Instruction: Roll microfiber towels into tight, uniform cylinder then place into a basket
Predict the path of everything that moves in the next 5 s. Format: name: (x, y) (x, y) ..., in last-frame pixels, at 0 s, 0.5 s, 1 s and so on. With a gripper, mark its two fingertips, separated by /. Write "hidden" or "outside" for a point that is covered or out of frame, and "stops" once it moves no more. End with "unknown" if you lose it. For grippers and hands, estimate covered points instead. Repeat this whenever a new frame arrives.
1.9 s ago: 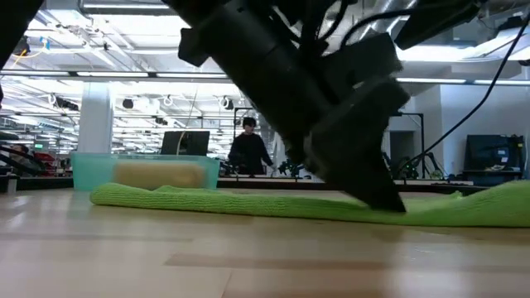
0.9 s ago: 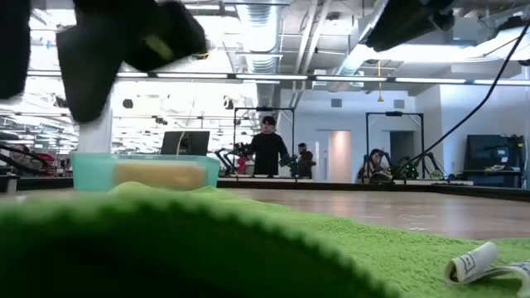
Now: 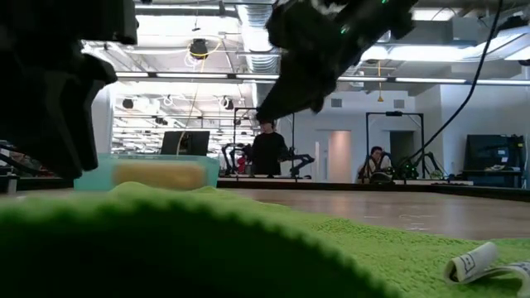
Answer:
green microfiber towel: (248, 244) (248, 244) (305, 234) (335, 213) (335, 213) (335, 213) (335, 213) (335, 213) (335, 213) (334, 214) (344, 215)
robot's left gripper: (92, 168)/(76, 177) (97, 172)/(81, 181) (103, 172)/(90, 181) (107, 172)/(95, 180) (128, 172)/(118, 181) (145, 177)/(136, 191) (209, 160)/(195, 168) (235, 137)/(216, 145) (275, 122)/(272, 123) (257, 196)/(248, 211) (276, 195)/(268, 210)
robot's right gripper: (258, 113)/(259, 115) (218, 168)/(218, 169) (249, 203)/(250, 203) (323, 192)/(323, 192) (332, 155)/(333, 155) (385, 101)/(385, 102) (413, 49)/(410, 51) (401, 29)/(390, 35) (408, 93)/(382, 99) (421, 121)/(393, 124) (450, 148)/(417, 147)

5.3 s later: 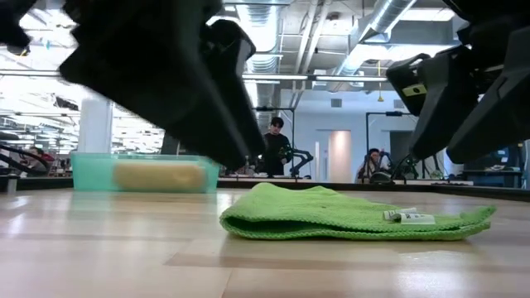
green microfiber towel: (349, 215) (349, 215) (350, 216) (347, 216) (361, 147) (357, 134) (342, 166) (336, 183) (343, 186) (349, 194) (349, 202)
robot's left gripper: (264, 153)/(245, 167) (255, 194)/(227, 220) (274, 228)/(249, 264) (264, 261)/(257, 270) (265, 112)/(264, 112) outside (262, 116)/(262, 116) (262, 135)/(262, 136) (258, 133)/(257, 142) (220, 139)/(211, 148) (270, 120)/(265, 127)
robot's right gripper: (460, 148)/(418, 146) (482, 166)/(407, 160) (482, 247)/(411, 221) (454, 246)/(436, 239) (526, 78)/(522, 79) (484, 13)/(481, 14) (377, 128)/(377, 128) (365, 136)/(364, 136) (359, 144)/(358, 144) (349, 150)/(350, 146) (405, 125)/(398, 119)

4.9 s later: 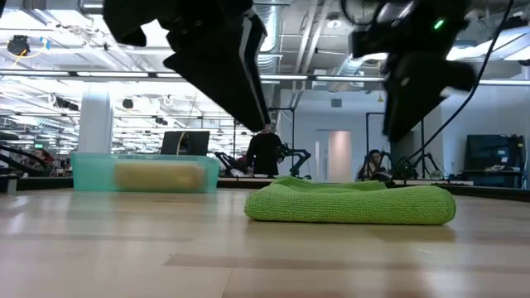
green microfiber towel: (349, 202) (349, 202) (349, 202) (349, 202) (346, 205) (386, 185) (410, 177) (405, 189) (399, 200) stops
robot's left gripper: (263, 122)/(258, 130) (286, 110)/(283, 117) (294, 147)/(289, 160) (282, 192)/(276, 208) (273, 219)/(268, 228) (287, 185)/(287, 182) (246, 160)/(247, 154) (246, 199)/(246, 190) (250, 206)/(252, 192) (265, 59)/(239, 8) (310, 70)/(287, 22)
robot's right gripper: (391, 141)/(385, 133) (452, 72)/(439, 73) (486, 123)/(449, 117) (431, 198)/(404, 178) (430, 230)/(414, 219) outside outside/(527, 204) (522, 242)/(520, 243) outside/(528, 253) (517, 251)/(513, 253) (514, 251)/(511, 253)

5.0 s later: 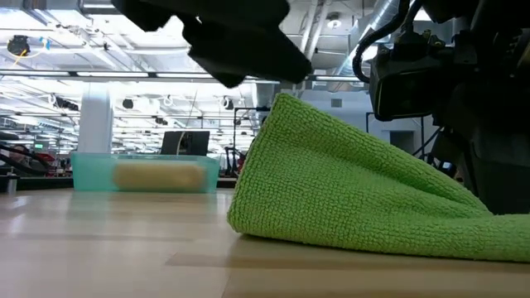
green microfiber towel: (397, 197) (397, 200) (399, 201) (406, 216) (406, 218) (397, 214) (363, 202) (355, 201) (350, 202) (346, 202) (343, 199)
robot's left gripper: (310, 70)/(287, 22) (309, 106)/(293, 72) (340, 76)/(322, 23) (314, 207)/(319, 206) (301, 233)/(311, 232) (290, 243)/(318, 227) (294, 221)/(325, 208) (296, 222)/(324, 211) (294, 223)/(322, 213) (299, 215)/(316, 216) (287, 98)/(270, 105)
robot's right gripper: (514, 251)/(511, 253) (513, 251)/(511, 252) (506, 250)/(504, 251) (517, 252)/(514, 254) outside/(524, 255) outside outside/(516, 79) (485, 196)/(426, 174) (451, 208)/(400, 183) (437, 240)/(405, 223) (418, 231)/(415, 230)

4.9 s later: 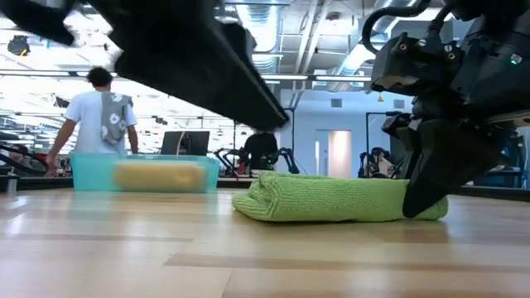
green microfiber towel: (343, 199) (341, 198) (339, 197) (371, 186) (403, 174) (464, 184) (429, 191) (422, 201) (422, 213) (426, 209) (429, 203)
robot's left gripper: (289, 128)/(281, 130) (293, 79)/(283, 83) (288, 165)/(282, 185) (274, 202)/(276, 230) (266, 207)/(266, 206) (206, 229)/(207, 226) (278, 80)/(278, 80) (383, 125)/(383, 125) (344, 207)/(344, 207) (339, 237)/(339, 237) (347, 231)/(347, 231)
robot's right gripper: (418, 231)/(414, 229) (413, 229)/(408, 227) (406, 227)/(403, 225) (413, 230)/(410, 228) outside outside outside (506, 216)/(503, 223) (509, 215)/(505, 224) outside (525, 139)/(496, 167)

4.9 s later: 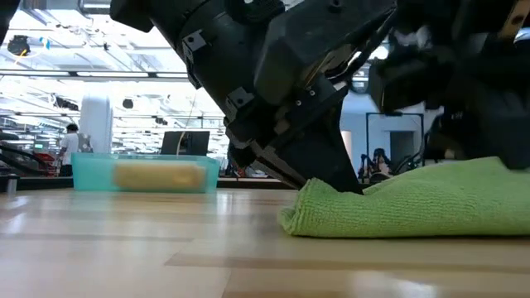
green microfiber towel: (431, 203) (422, 201) (416, 203) (413, 205) (411, 204) (411, 204) (411, 208) (411, 209) (418, 210) (420, 210) (412, 204)
robot's left gripper: (346, 232)/(346, 232) (346, 225)/(346, 225) (346, 224)/(346, 224) (339, 218)/(339, 218) (310, 63)/(310, 63) (333, 104)/(342, 99) (341, 203)/(366, 204) (323, 231)/(343, 239) (321, 232)/(340, 240) (320, 232)/(340, 240) (313, 241)/(332, 250)
robot's right gripper: outside/(510, 192) (482, 54)/(439, 77) (437, 168)/(433, 168) (433, 228)/(431, 227) (428, 223)/(426, 222) (426, 215)/(424, 214) (426, 215)/(424, 214) (443, 223)/(435, 222) (506, 197)/(489, 199) (497, 201)/(482, 202) (474, 94)/(461, 102)

